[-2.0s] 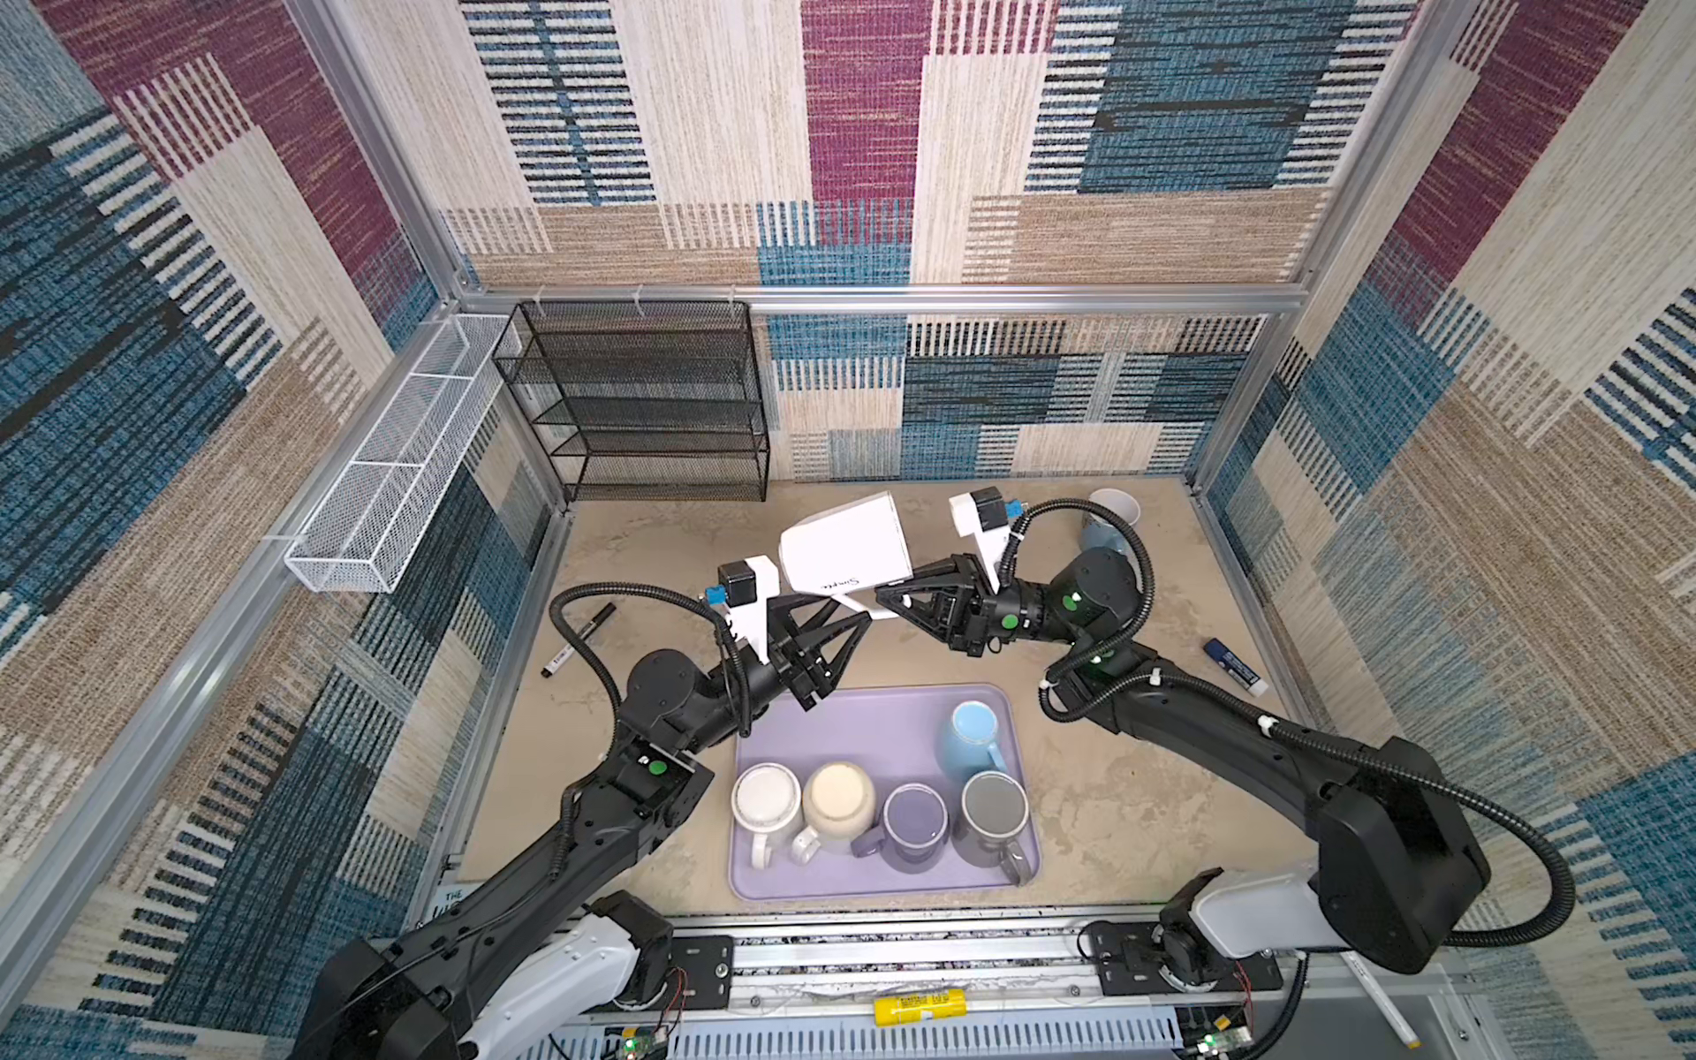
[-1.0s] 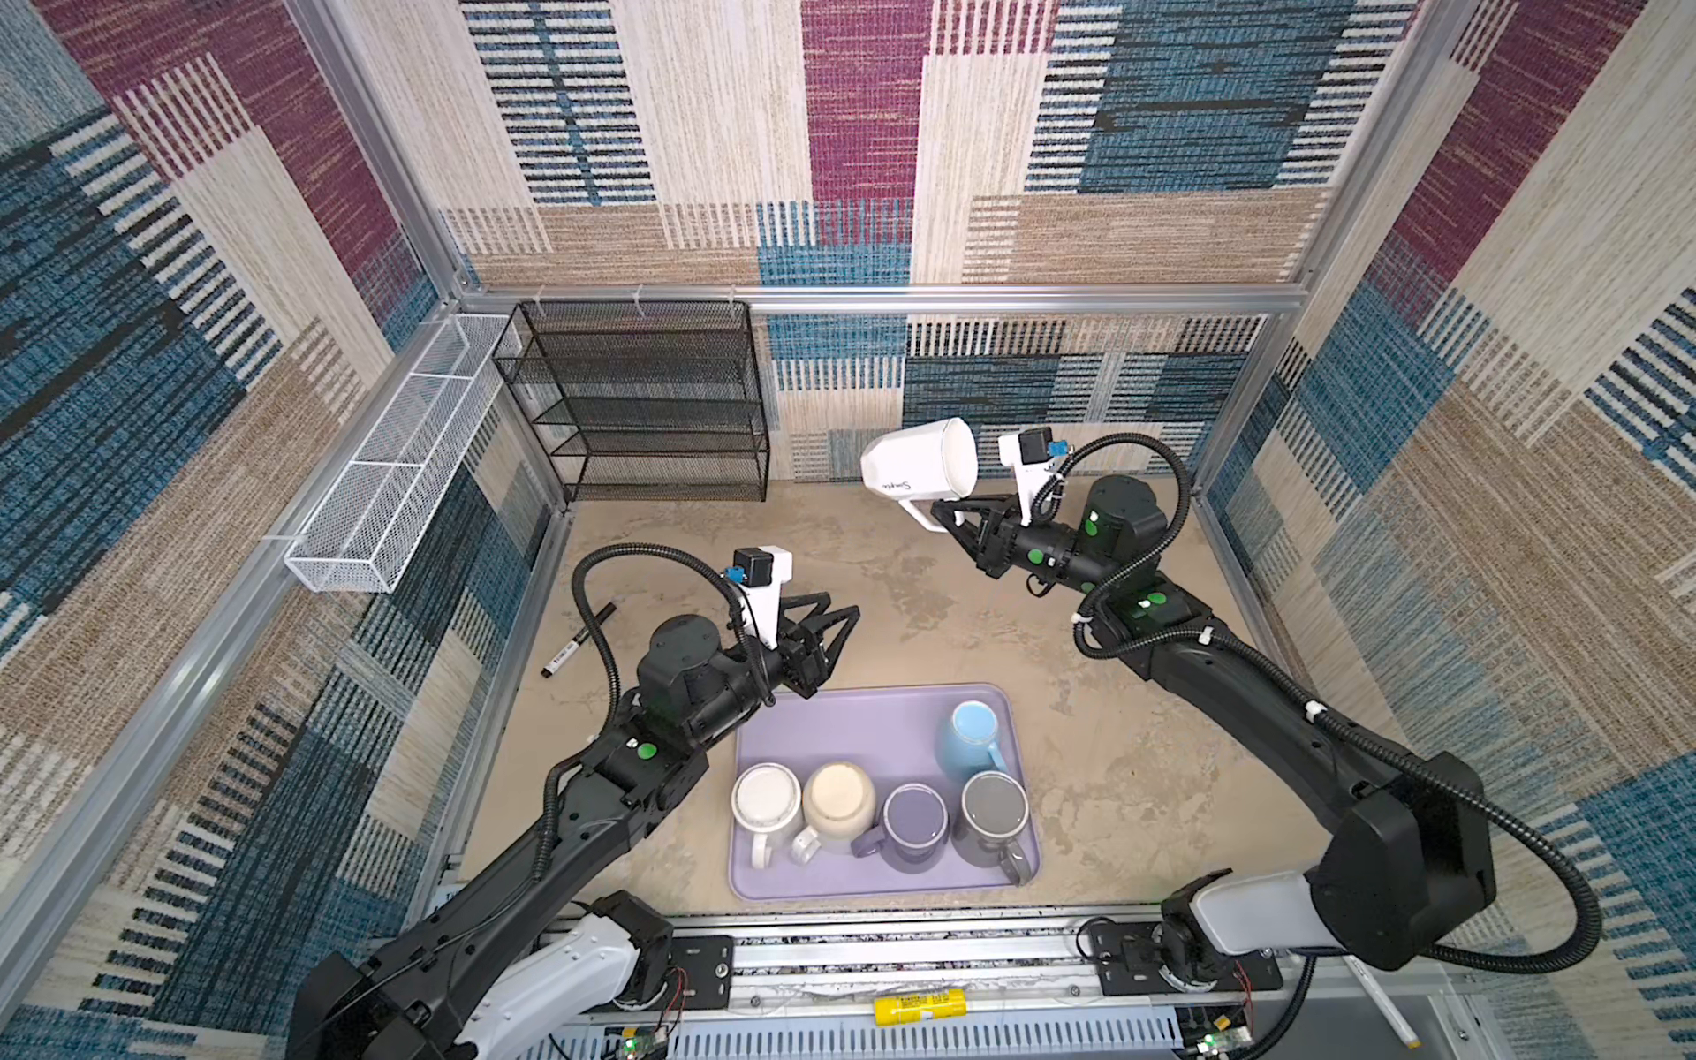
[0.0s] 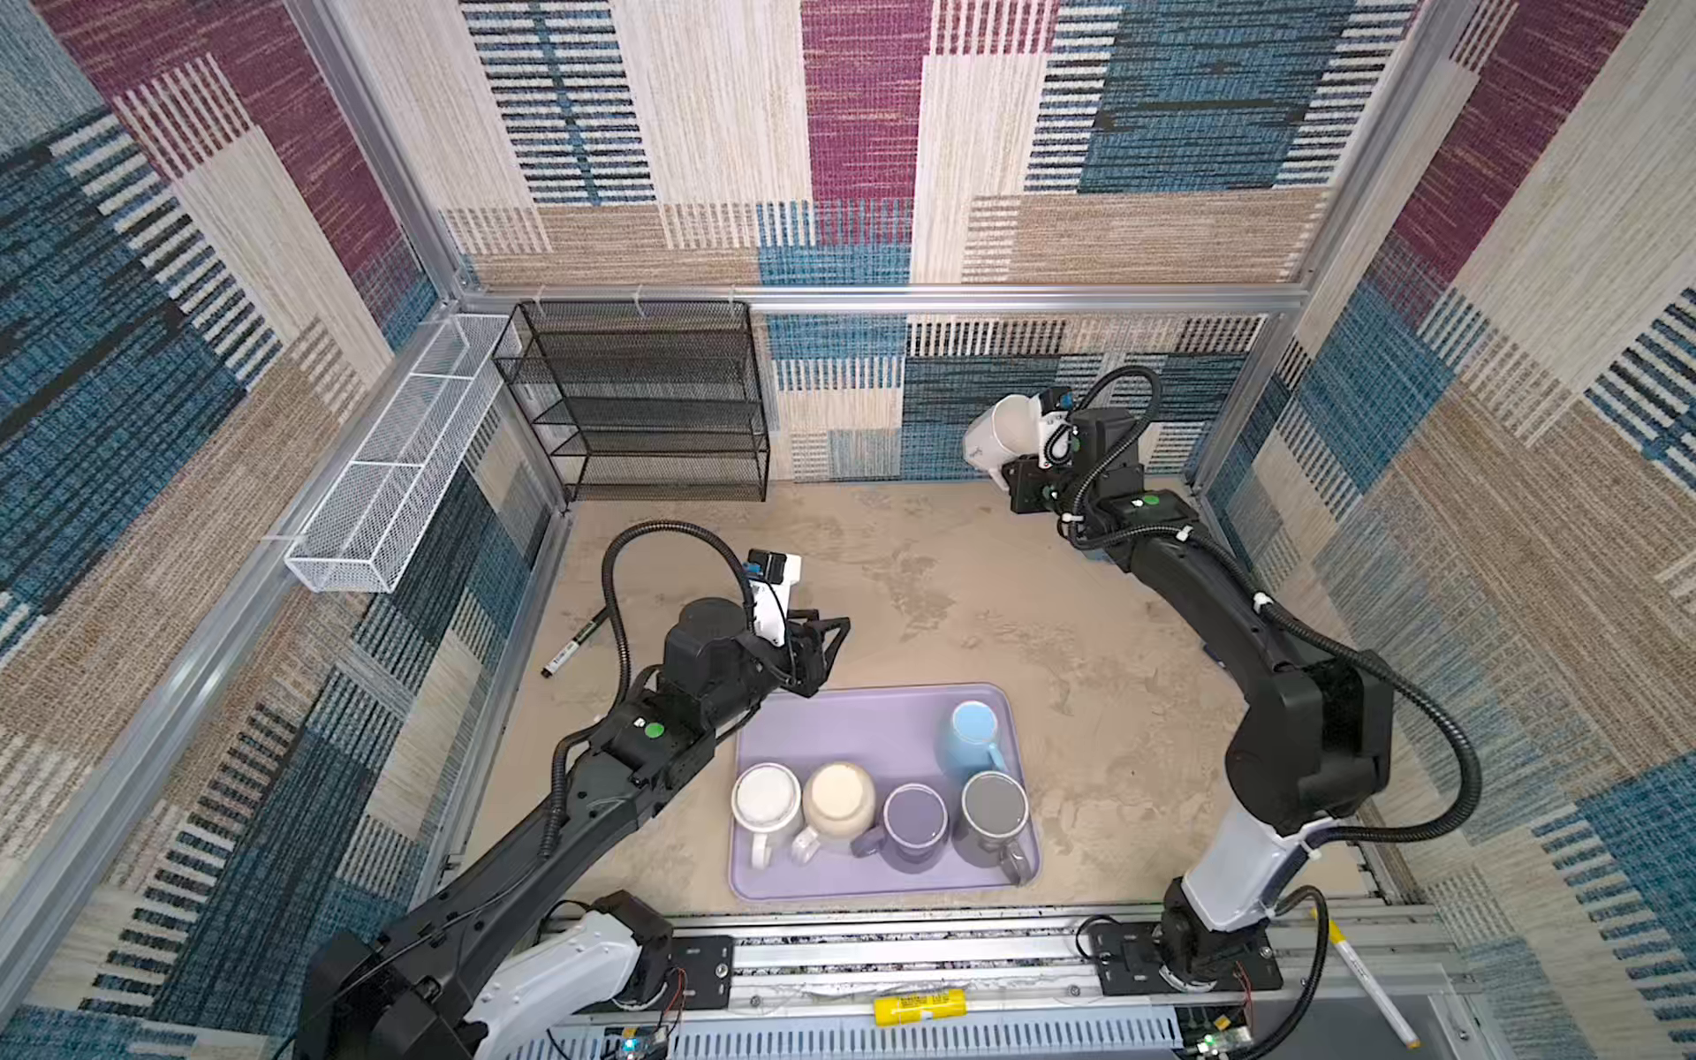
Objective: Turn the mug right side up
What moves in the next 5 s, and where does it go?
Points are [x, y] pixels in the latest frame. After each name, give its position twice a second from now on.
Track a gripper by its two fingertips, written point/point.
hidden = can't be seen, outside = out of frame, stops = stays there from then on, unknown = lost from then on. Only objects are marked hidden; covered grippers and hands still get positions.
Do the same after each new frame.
white mug with black lettering: [1004, 437] [1019, 457] [1036, 490] [1044, 512] stops
robot's left gripper: [820, 615]/[848, 623] [815, 615]/[843, 623] [816, 615]/[845, 623] [816, 617]/[845, 626] [817, 618]/[845, 626] [817, 620]/[845, 628] [815, 624]/[843, 632] [809, 626]/[839, 633] [789, 662]/[819, 665] [766, 750]/[798, 750] [748, 814]/[780, 813]
robot's right gripper: [1005, 467]/[1014, 467] [1016, 487]/[1025, 486] [1038, 515]/[1048, 514] [1043, 541]/[1052, 540] [1046, 545]/[1055, 545] [1047, 544]/[1057, 543] [1046, 541]/[1067, 540] [1046, 531]/[1071, 530] [1024, 543]/[1047, 542] stops

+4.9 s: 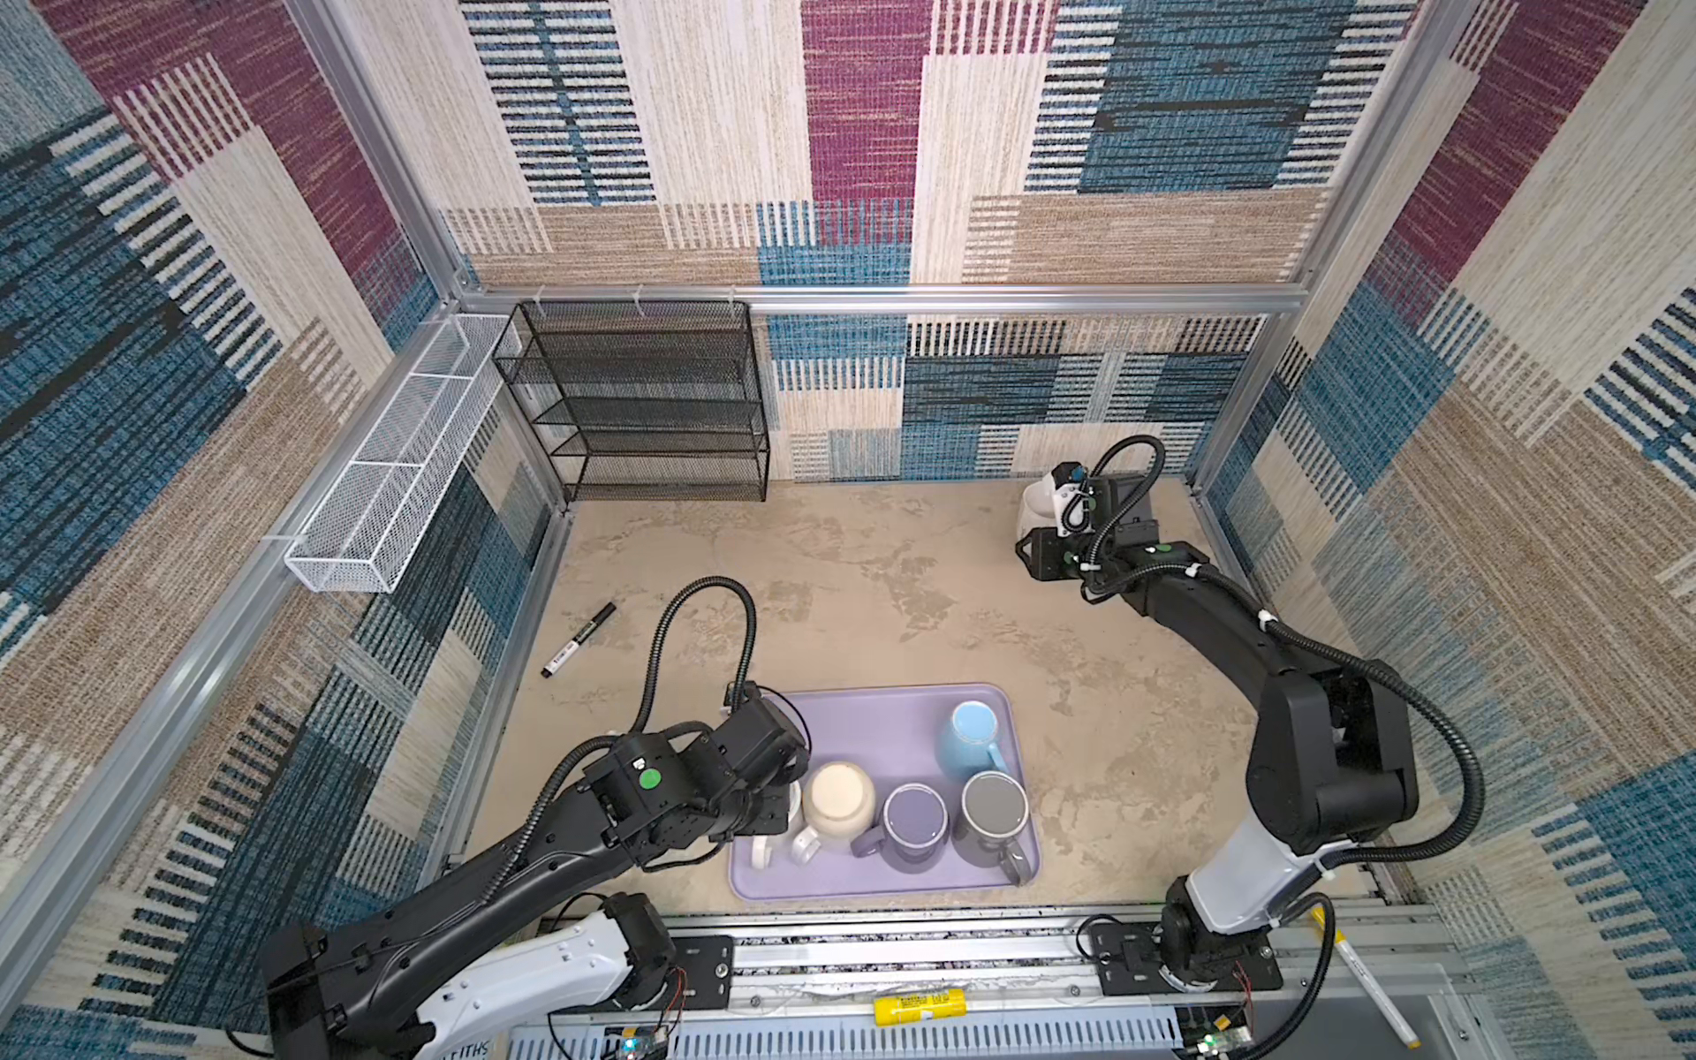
white mug with red interior: [766, 806] hidden hidden hidden hidden hidden hidden hidden [779, 712] [787, 693] [809, 635]
robot's left gripper: [751, 799]/[783, 799] [740, 837]/[770, 836] [752, 844]/[781, 844] [752, 845]/[778, 844] [755, 842]/[774, 842] [758, 839]/[771, 839] [760, 835]/[771, 835] [763, 800]/[773, 799] [768, 747]/[778, 747] [777, 737]/[787, 737] [804, 676]/[813, 676]
robot's right gripper: [1017, 548]/[1038, 546] [1017, 550]/[1039, 549] [1017, 551]/[1039, 549] [1017, 550]/[1038, 548] [1016, 550]/[1037, 549] [1016, 549]/[1037, 547] [1015, 549]/[1036, 548] [1007, 556]/[1026, 555] [1001, 553]/[1019, 551] [973, 557]/[987, 554] [955, 567]/[967, 563]

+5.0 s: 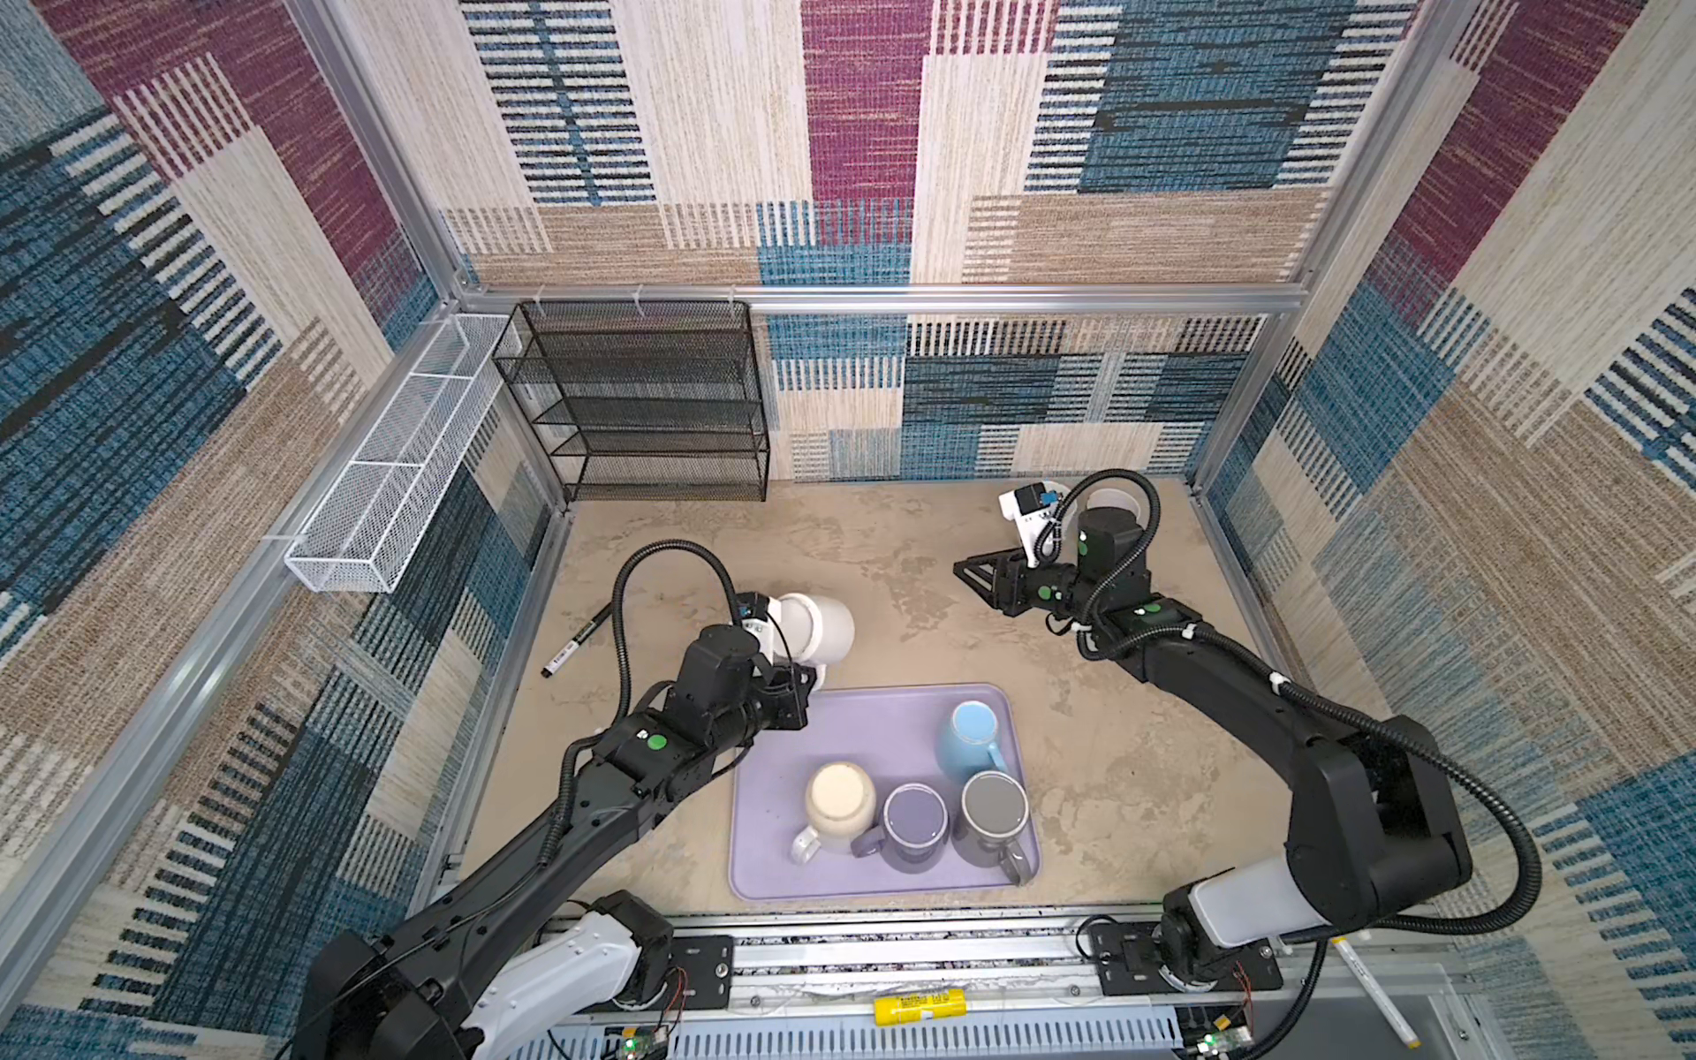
white mug with red interior: [811, 631] [829, 565] [864, 530] [864, 535] [864, 541] [866, 546] [861, 543] [866, 540] stops
robot's left gripper: [804, 672]/[813, 672] [827, 606]/[835, 606] [860, 576]/[865, 578] [863, 583]/[866, 588] [865, 589]/[868, 594] stops
robot's right gripper: [954, 568]/[966, 564] [940, 571]/[948, 565] [916, 574]/[921, 565] [892, 590]/[894, 578] [881, 595]/[882, 582] stops

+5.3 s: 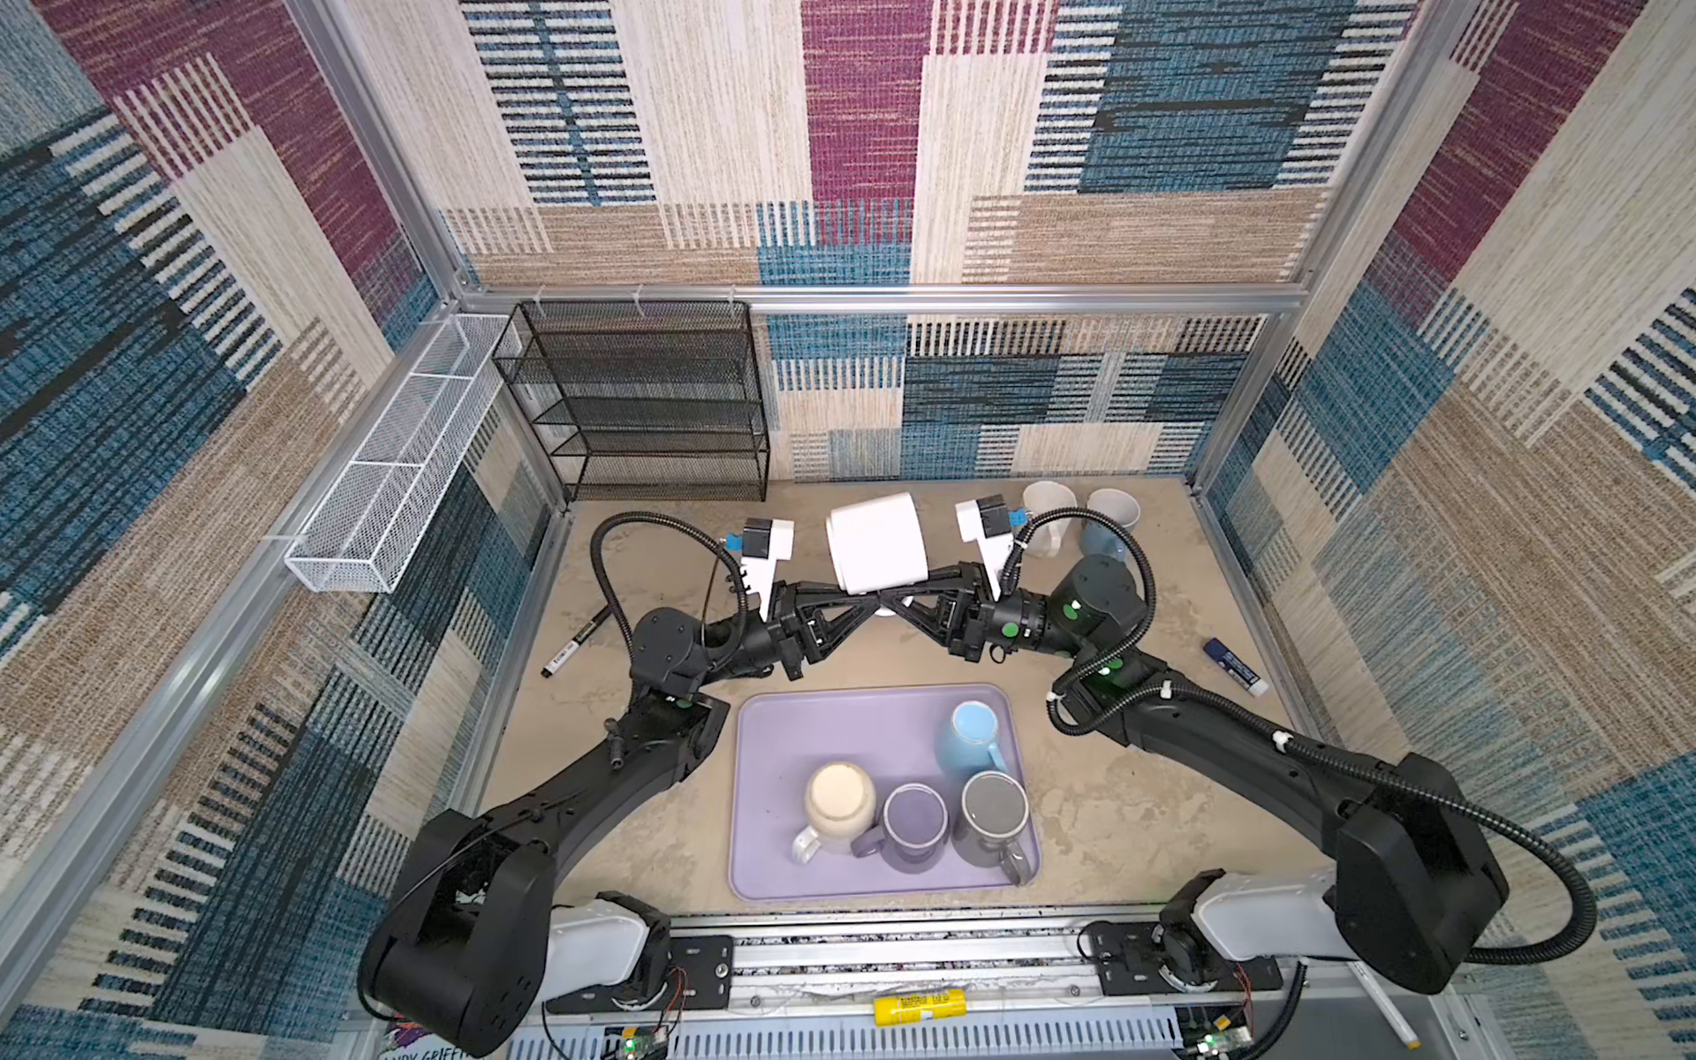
white mug with red interior: [877, 543] [877, 534] [892, 501] [929, 469] [949, 471] [962, 493] [975, 501] [978, 514] stops
robot's left gripper: [876, 598]/[878, 603] [869, 601]/[876, 624] [843, 606]/[862, 624] [810, 606]/[838, 616] [805, 606]/[833, 614] stops
robot's right gripper: [881, 595]/[881, 589] [882, 586]/[884, 581] [894, 544]/[898, 540] [928, 507]/[935, 505] [950, 507]/[959, 507] [960, 526]/[970, 526] [973, 530]/[982, 529] [978, 539]/[987, 538] [982, 551]/[991, 550] stops

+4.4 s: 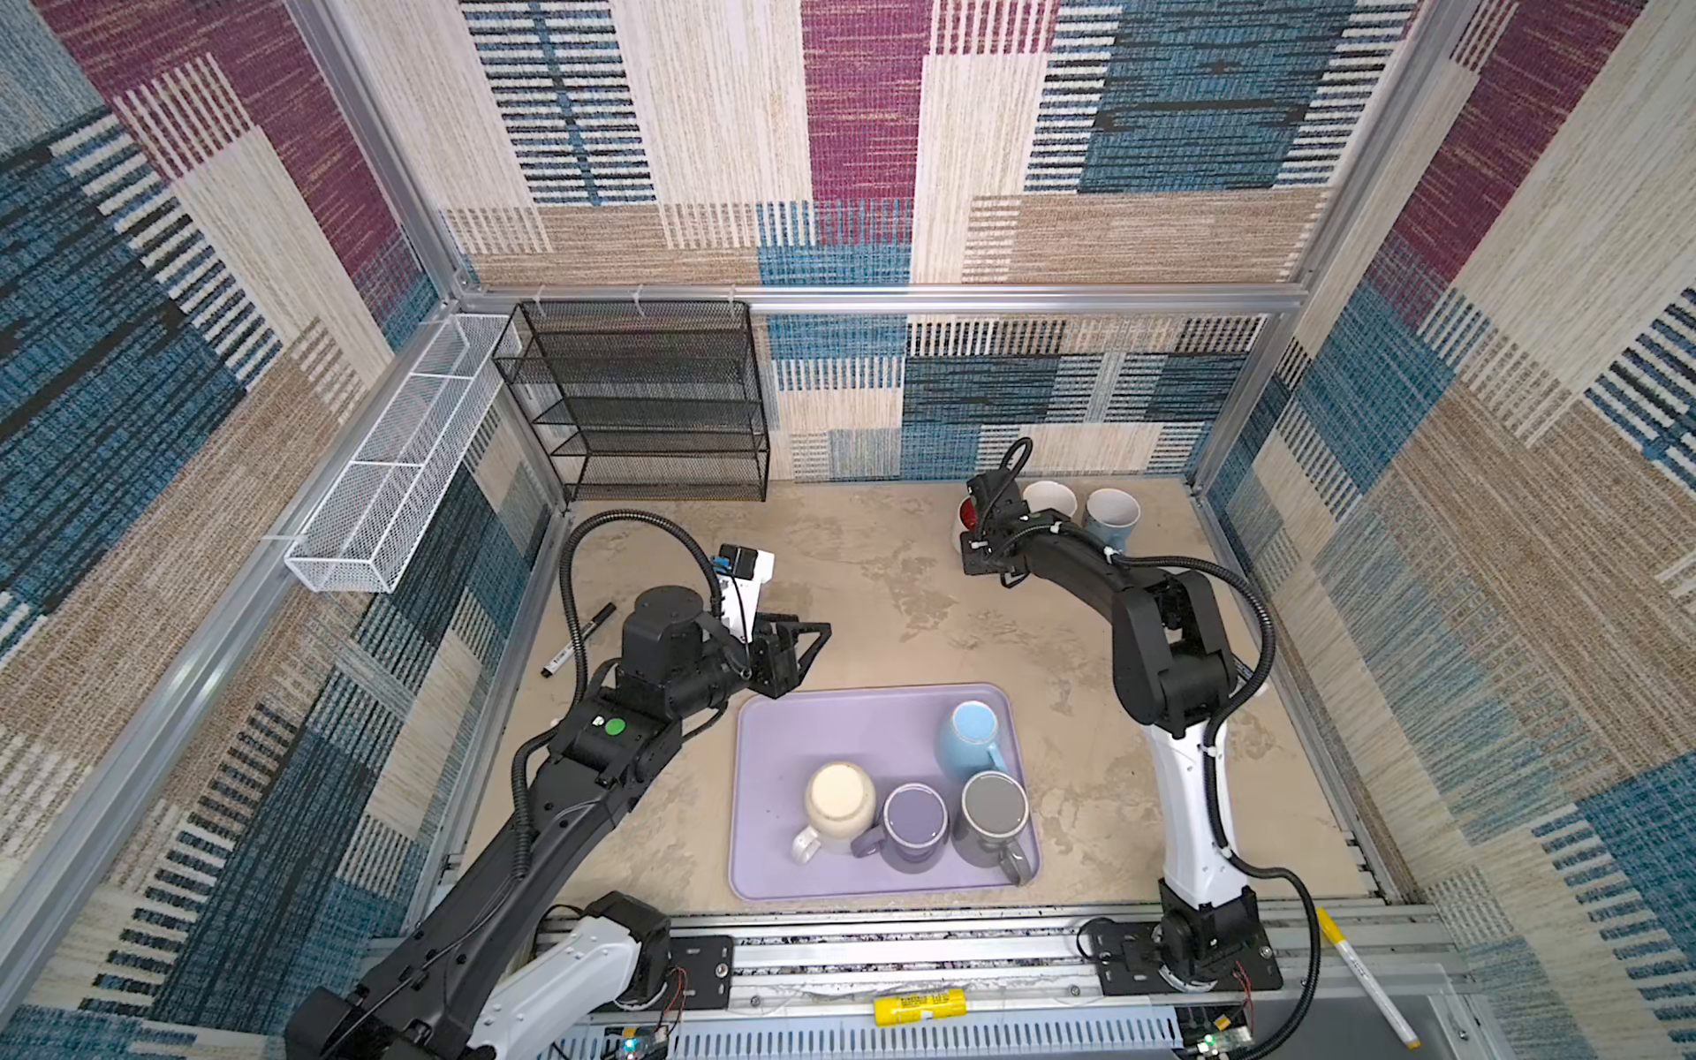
robot's left gripper: [800, 621]/[829, 630] [801, 619]/[831, 628] [805, 620]/[834, 629] [803, 622]/[833, 631] [801, 639]/[830, 648] [792, 705]/[823, 710] [784, 774]/[818, 780] [788, 821]/[824, 833] [793, 826]/[824, 842] stops
robot's right gripper: [984, 553]/[992, 552] [986, 556]/[994, 555] [979, 556]/[1000, 554] [969, 541]/[1007, 537] [957, 531]/[994, 526] [956, 523]/[993, 516] [960, 514]/[997, 508] [954, 530]/[988, 521] stops

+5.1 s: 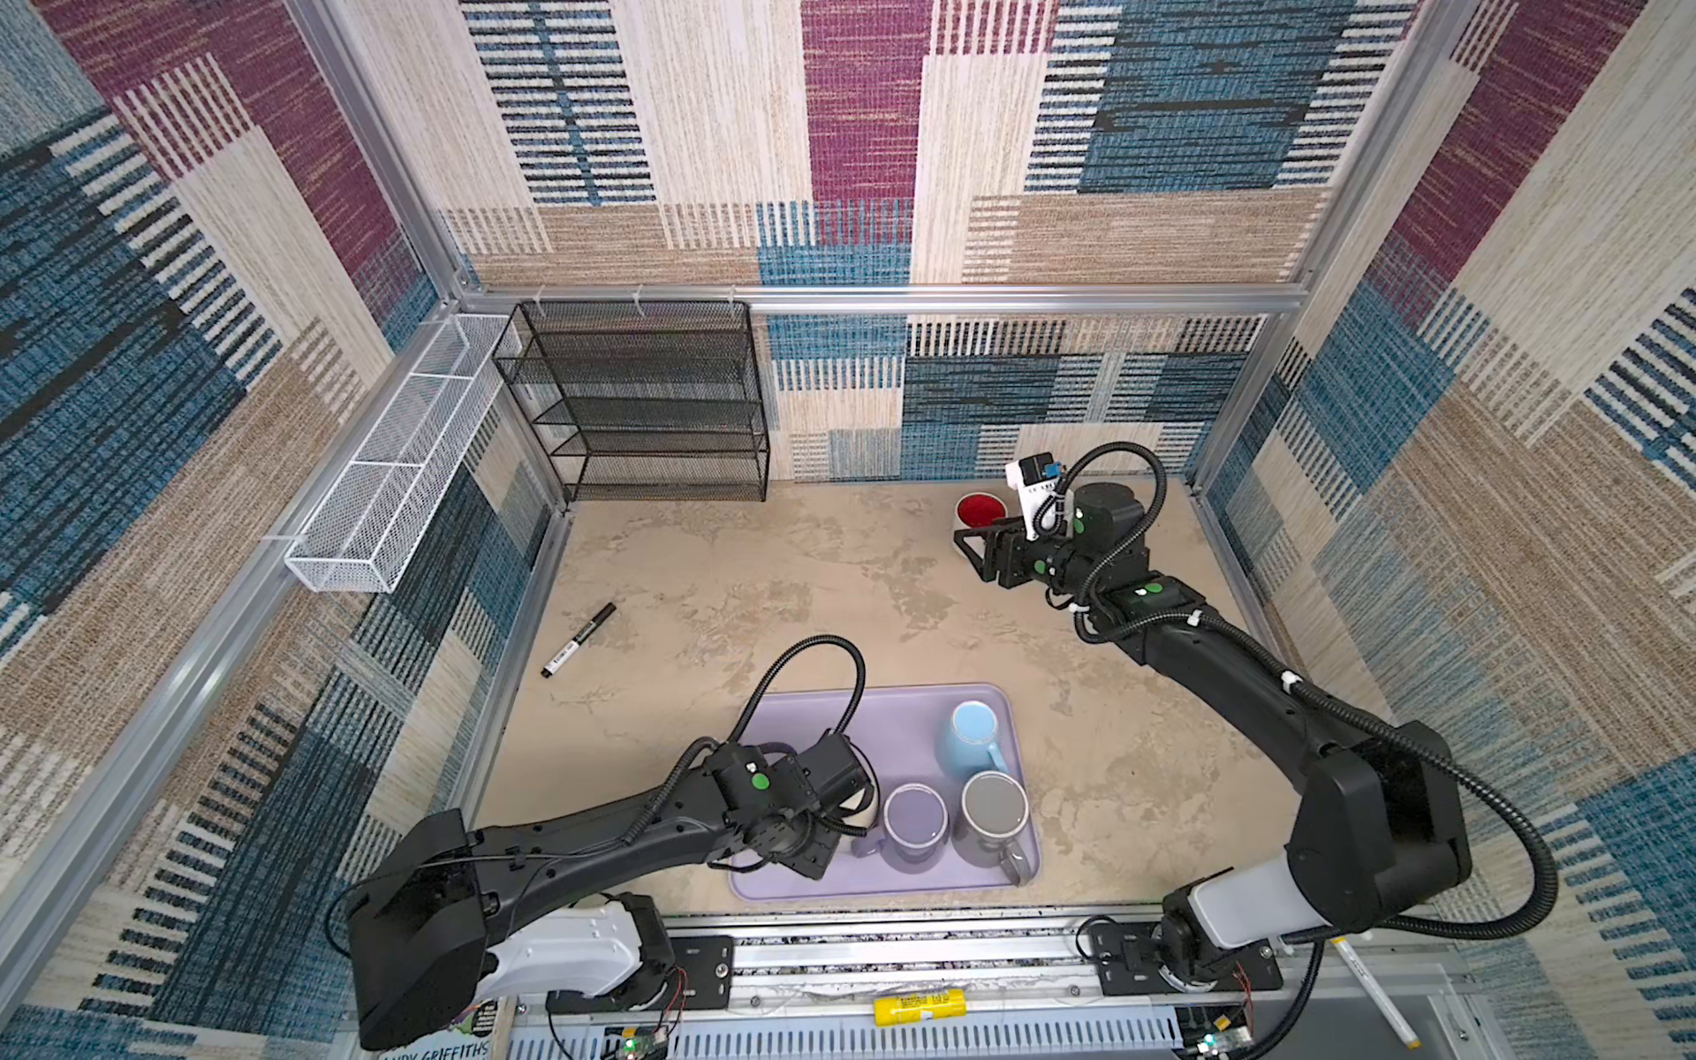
cream mug: [837, 803] [837, 799] [837, 795] [836, 777] [832, 722] [834, 691] [835, 657] [840, 618] [844, 578] stops
robot's left gripper: [798, 837]/[819, 848] [801, 837]/[816, 845] [804, 835]/[812, 839] [809, 812]/[818, 816] [810, 756]/[819, 759] [813, 732]/[822, 734] [820, 703]/[827, 705] [828, 656]/[834, 658] [845, 624]/[850, 625] stops
robot's right gripper: [956, 535]/[990, 525] [956, 536]/[990, 525] [956, 535]/[990, 524] [956, 548]/[990, 538] [954, 559]/[985, 547] [949, 566]/[978, 554] [948, 578]/[974, 567] [943, 598]/[963, 586] [908, 615]/[921, 600] [890, 623]/[897, 605] [875, 620]/[878, 603]

